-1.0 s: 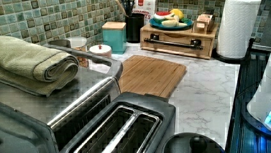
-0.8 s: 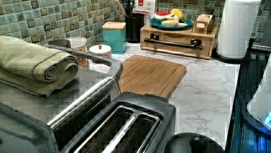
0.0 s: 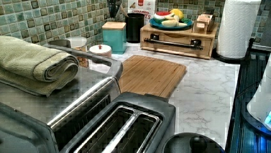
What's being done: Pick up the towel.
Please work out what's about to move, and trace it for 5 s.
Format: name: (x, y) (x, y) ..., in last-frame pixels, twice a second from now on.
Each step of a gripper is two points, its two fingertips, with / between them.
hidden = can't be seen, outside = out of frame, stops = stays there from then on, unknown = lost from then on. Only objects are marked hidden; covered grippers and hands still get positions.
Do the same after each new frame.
rolled green towel: (36, 65) (36, 65) (36, 65) (36, 65) (36, 65) (36, 65) (32, 67) (31, 65) (34, 58) (71, 31) (106, 16)
black robot gripper: (112, 18)/(115, 17) (96, 16)/(102, 18) (69, 8)/(91, 16) (54, 15)/(81, 24) (39, 32)/(70, 36) (23, 50)/(58, 48) (14, 59)/(40, 52) (15, 57)/(34, 49) (22, 50)/(37, 43) (61, 20)/(73, 15) (95, 4)/(103, 1)

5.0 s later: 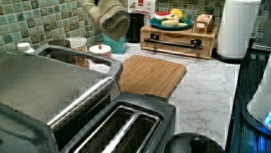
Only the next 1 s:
rolled green towel: (106, 16) (120, 25) (133, 34)
black robot gripper: (95, 4)/(103, 1) (110, 17)/(116, 13) (125, 29)/(130, 24)

